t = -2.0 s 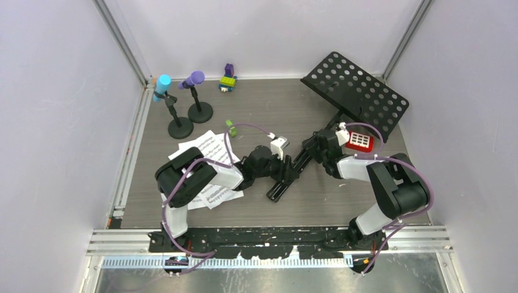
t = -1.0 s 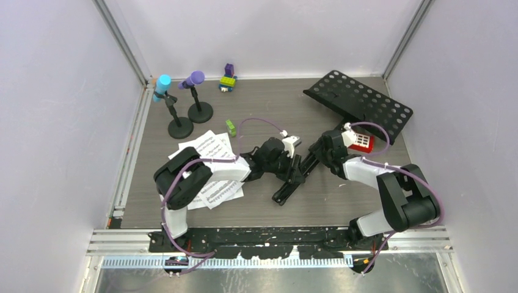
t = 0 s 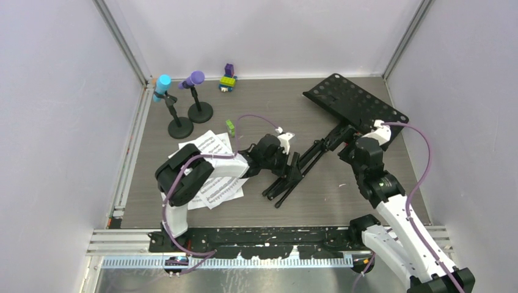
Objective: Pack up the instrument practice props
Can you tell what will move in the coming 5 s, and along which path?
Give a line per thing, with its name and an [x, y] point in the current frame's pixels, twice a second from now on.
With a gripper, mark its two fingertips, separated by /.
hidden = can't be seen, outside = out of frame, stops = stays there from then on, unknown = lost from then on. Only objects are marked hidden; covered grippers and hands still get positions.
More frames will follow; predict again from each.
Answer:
blue toy microphone: [162, 87] [162, 87] [162, 87] [162, 87] [162, 87] [162, 87] [162, 87] [162, 87] [165, 85] [149, 76] [183, 87]
black round-base microphone stand: [176, 117] [176, 117] [176, 117] [176, 117] [176, 117] [176, 117] [176, 117] [176, 117] [171, 116] [159, 109] [194, 124]
robot's left gripper: [289, 170]/[302, 177] [258, 142]/[280, 151] [185, 153]/[212, 152] [177, 154]/[204, 150] [163, 150]/[186, 140] [161, 137]/[183, 129] [161, 125]/[181, 119] [161, 109]/[177, 105] [163, 103]/[167, 102] [156, 102]/[160, 100] [186, 94]/[191, 95]
robot's right gripper: [333, 137]/[351, 148] [338, 140]/[362, 153] [325, 147]/[347, 158] [319, 151]/[340, 160] [314, 153]/[334, 162] [311, 153]/[331, 162] [310, 155]/[330, 162] [307, 153]/[327, 160] [306, 153]/[326, 160] [305, 150]/[325, 157] [310, 143]/[330, 149]

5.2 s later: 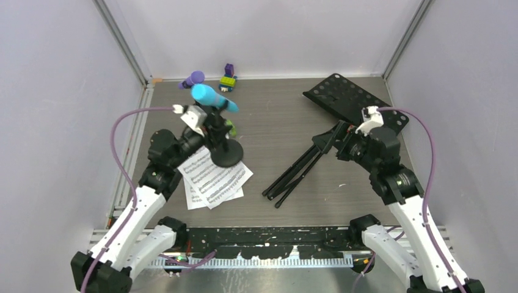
blue toy microphone: [214, 98] [254, 146] [261, 153] [261, 158] [261, 164] [261, 168] [261, 166] [261, 165] [263, 162] [276, 150] [303, 127]
black round-base microphone stand: [223, 138] [247, 183] [249, 189] [248, 195] [253, 198] [259, 199] [257, 197] [258, 197] [258, 196] [255, 194] [247, 191]
robot's left gripper: [227, 121]/[231, 124] [261, 174]/[263, 178] [263, 176]/[265, 181] [262, 184]/[263, 189] [260, 184]/[262, 192] [246, 167]/[256, 191] [248, 169]/[258, 192] [253, 172]/[259, 186] [255, 177]/[257, 182] [253, 175]/[256, 181] [239, 174]/[244, 181]
robot's right gripper: [315, 138]/[334, 143] [305, 139]/[319, 129] [265, 181]/[274, 154] [258, 166]/[266, 145] [252, 168]/[254, 157] [254, 171]/[257, 160] [252, 170]/[255, 159] [252, 170]/[256, 158] [253, 168]/[256, 157] [263, 155]/[267, 143] [302, 124]/[313, 122]

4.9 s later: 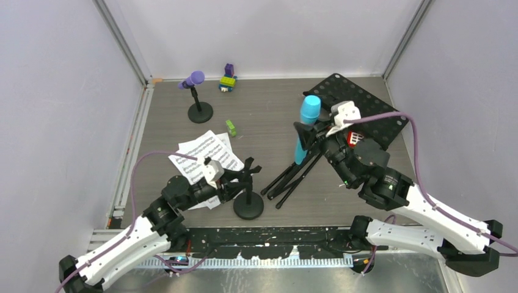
blue toy microphone: [307, 128] [293, 126] [275, 136] [273, 145] [275, 145] [278, 146] [281, 147] stops
black round-base microphone stand: [248, 190] [241, 192] [241, 192] [241, 189] [241, 181] [217, 157] [181, 127] [169, 116] [161, 102] [160, 107] [161, 110]
robot's left gripper: [244, 174]/[248, 181] [235, 176]/[240, 183] [234, 177]/[238, 184] [232, 176]/[237, 183] [233, 173]/[237, 180] [226, 144]/[233, 149] [162, 113]/[171, 112] [155, 104]/[162, 102] [148, 88]/[156, 87] [146, 94]/[157, 93] [129, 91]/[154, 85]
robot's right gripper: [296, 122]/[307, 118] [291, 116]/[300, 117] [269, 130]/[277, 131] [268, 138]/[279, 139] [266, 137]/[284, 138] [275, 120]/[296, 120] [284, 136]/[305, 135] [284, 148]/[305, 146] [281, 152]/[301, 150] stops

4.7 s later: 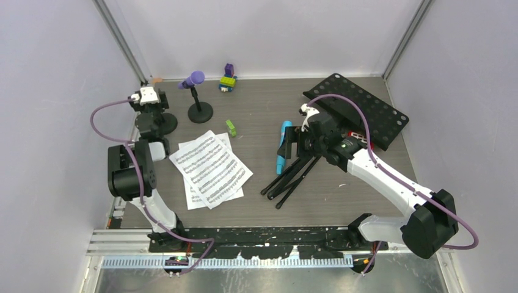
purple toy microphone: [192, 80] [192, 80] [192, 80] [192, 80] [192, 80] [191, 80] [189, 78] [191, 70] [204, 68] [224, 82] [257, 119]
black round-base microphone stand: [198, 103] [198, 103] [198, 103] [198, 103] [198, 103] [198, 103] [198, 102] [204, 97] [219, 100] [240, 120] [258, 157]
robot's left gripper: [139, 91]/[158, 88] [122, 98]/[148, 90] [179, 116]/[203, 117] [191, 107]/[214, 108] [183, 101]/[199, 100] [191, 95]/[201, 94] [193, 93]/[196, 93] [202, 92]/[204, 92] [205, 74]/[208, 75] [240, 110]/[242, 112] [267, 152]/[269, 155]
robot's right gripper: [279, 153]/[298, 151] [280, 153]/[299, 151] [282, 156]/[300, 154] [282, 157]/[301, 155] [282, 158]/[301, 155] [282, 159]/[301, 156] [282, 159]/[301, 156] [285, 158]/[304, 155] [290, 146]/[309, 140] [284, 144]/[299, 121] [262, 151]/[276, 121]

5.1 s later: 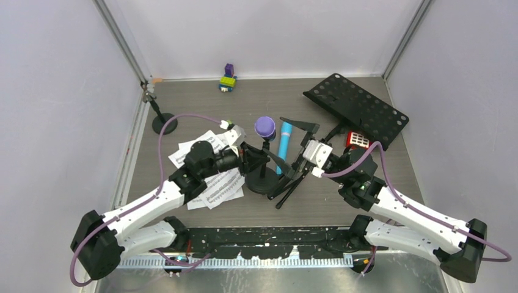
purple toy microphone: [265, 128] [271, 134] [268, 138] [271, 131] [270, 133] [271, 138] [276, 136] [297, 127] [318, 118] [324, 99] [302, 118]
black round-base microphone stand: [262, 167] [266, 171] [269, 171] [273, 164] [271, 166] [273, 170] [274, 170] [269, 167] [265, 165] [262, 162] [241, 165]
robot's left gripper: [268, 155]/[269, 157] [273, 160]/[274, 163] [271, 155]/[276, 165] [276, 148]/[283, 163] [284, 153]/[286, 157] [283, 151]/[286, 154] [285, 149]/[288, 152] [288, 145]/[291, 148] [268, 147]/[273, 148] [269, 147]/[273, 149] [248, 145]/[251, 150]
robot's right gripper: [264, 146]/[280, 117] [261, 138]/[270, 120] [259, 140]/[265, 126] [261, 135]/[268, 123] [261, 136]/[268, 123] [262, 143]/[267, 130] [264, 141]/[269, 128] [264, 139]/[270, 125] [305, 142]/[314, 120] [308, 87]/[321, 80] [296, 102]/[307, 102]

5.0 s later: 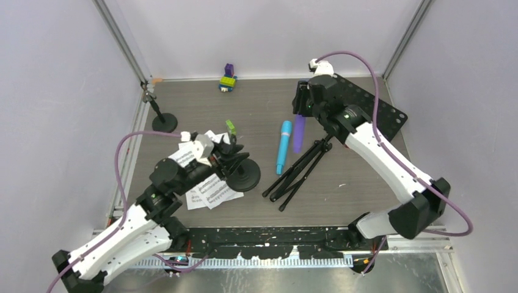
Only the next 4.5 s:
purple toy microphone: [300, 120] [272, 134] [272, 143] stops
black round-base microphone stand: [239, 165] [224, 178] [220, 180] [219, 181] [219, 181] [219, 175] [222, 148] [224, 120] [221, 102] [215, 94]
robot's left gripper: [245, 146]/[248, 151] [231, 160]/[235, 165] [227, 163]/[231, 167] [225, 163]/[230, 167] [224, 163]/[228, 167] [224, 163]/[228, 167] [231, 158]/[236, 162] [235, 108]/[240, 112] [223, 80]/[228, 82] [213, 78]/[217, 79]
robot's right gripper: [294, 103]/[305, 103] [269, 121]/[278, 122] [269, 132]/[278, 134] [271, 133]/[279, 134] [268, 134]/[283, 135] [268, 133]/[284, 135] [269, 109]/[286, 111] [285, 123]/[303, 124] [292, 134]/[310, 134] [293, 142]/[311, 142]

